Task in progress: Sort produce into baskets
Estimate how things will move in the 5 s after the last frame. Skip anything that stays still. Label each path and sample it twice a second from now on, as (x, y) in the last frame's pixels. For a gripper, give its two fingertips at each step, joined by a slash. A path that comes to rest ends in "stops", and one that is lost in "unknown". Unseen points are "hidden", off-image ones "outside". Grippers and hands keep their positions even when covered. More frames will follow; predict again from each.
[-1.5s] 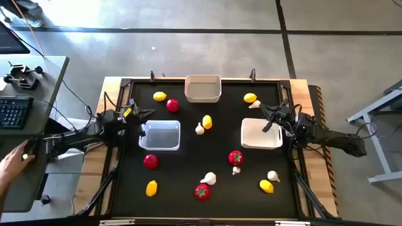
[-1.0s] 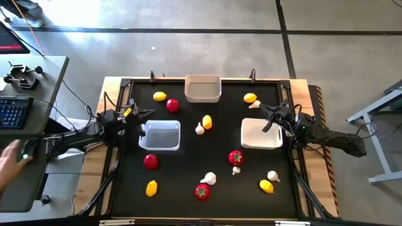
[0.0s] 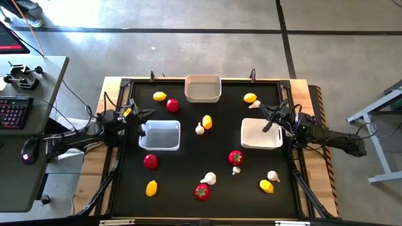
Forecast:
left gripper: (156, 110)/(156, 111) (155, 108)/(155, 110) (154, 107)/(154, 108) (156, 108)/(156, 109) (183, 109)/(183, 110) (194, 121)/(193, 122) (205, 119)/(202, 124) (211, 119)/(202, 124) (214, 123)/(201, 124) (211, 125)/(200, 123) (210, 125)/(200, 121)

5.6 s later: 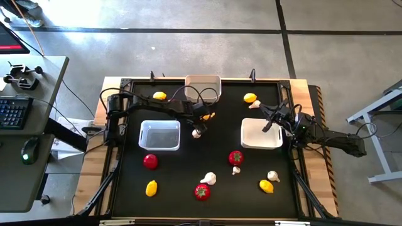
orange-yellow fruit: (205, 120) (203, 114) (186, 125) (170, 141) (167, 133) (167, 130) (167, 131) (170, 132) stops
left gripper: (209, 124)/(200, 121) (203, 110)/(199, 119) (186, 120)/(183, 130) (170, 135)/(168, 146) (168, 129)/(165, 138) (168, 126)/(164, 136) (168, 126)/(164, 136) (169, 125)/(164, 138) (168, 125)/(164, 138) (180, 131)/(179, 136) (187, 138)/(187, 139)

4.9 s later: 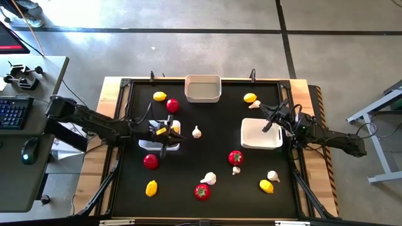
red tomato: (236, 158) (236, 158) (236, 158) (236, 158) hidden hidden hidden hidden hidden hidden (254, 129)
right gripper: (260, 104)/(259, 105) (260, 105)/(259, 107) (254, 118)/(253, 123) (244, 126)/(244, 135) (238, 137)/(239, 149) (234, 147)/(235, 162) (234, 148)/(236, 164) (235, 150)/(237, 165) (235, 150)/(237, 164) (235, 149)/(237, 162) (247, 132)/(246, 146)

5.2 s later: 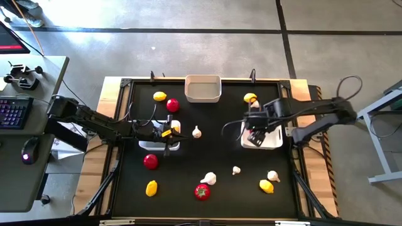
left gripper: (191, 137)/(191, 138) (191, 137)/(191, 138) (191, 137)/(191, 138) (191, 137)/(191, 138) (191, 137)/(191, 138) (190, 133)/(190, 134) (189, 125)/(189, 126) (187, 114)/(187, 115) (187, 114)/(187, 115) (188, 114)/(188, 116) (188, 117)/(188, 118)
right gripper: (254, 122)/(252, 136) (252, 119)/(248, 132) (254, 121)/(249, 134) (254, 119)/(249, 133) (252, 114)/(246, 129) (246, 111)/(240, 124) (245, 106)/(239, 118) (254, 95)/(249, 107) (259, 96)/(252, 109) (261, 98)/(254, 109) (262, 99)/(256, 109)

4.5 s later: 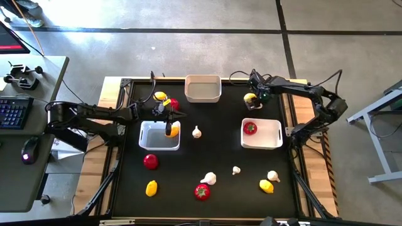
white garlic bulb: (258, 105) hidden hidden hidden hidden (262, 110) (265, 111) (267, 112) stops
left gripper: (188, 114)/(188, 116) (188, 117)/(188, 118) (188, 120)/(188, 121) (188, 121)/(188, 122) (188, 121)/(188, 122) (188, 121)/(188, 122) (188, 121)/(188, 122) (188, 121)/(188, 122) (187, 116)/(187, 117) (184, 105)/(184, 106) (181, 96)/(181, 97)

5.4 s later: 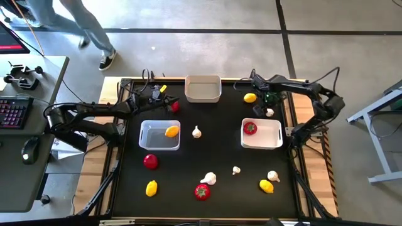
white garlic bulb: (269, 112) (269, 111) (263, 106) (235, 91) (213, 86) (212, 80) hidden hidden (198, 89) stops
left gripper: (180, 97)/(180, 98) (180, 97)/(180, 98) (181, 96)/(181, 97) (181, 96)/(181, 97) (182, 97)/(182, 98) (182, 97)/(182, 99) (182, 97)/(182, 99) (181, 98)/(181, 99) (181, 99)/(181, 100) (182, 101)/(182, 103) (185, 105)/(185, 106)
right gripper: (271, 105)/(263, 114) (273, 108)/(265, 115) (265, 104)/(260, 110) (238, 88)/(234, 96) (217, 83)/(212, 90) (213, 78)/(209, 86) (213, 80)/(207, 88) (211, 80)/(204, 89) (207, 80)/(200, 91) (211, 85)/(206, 96) (222, 95)/(218, 103)

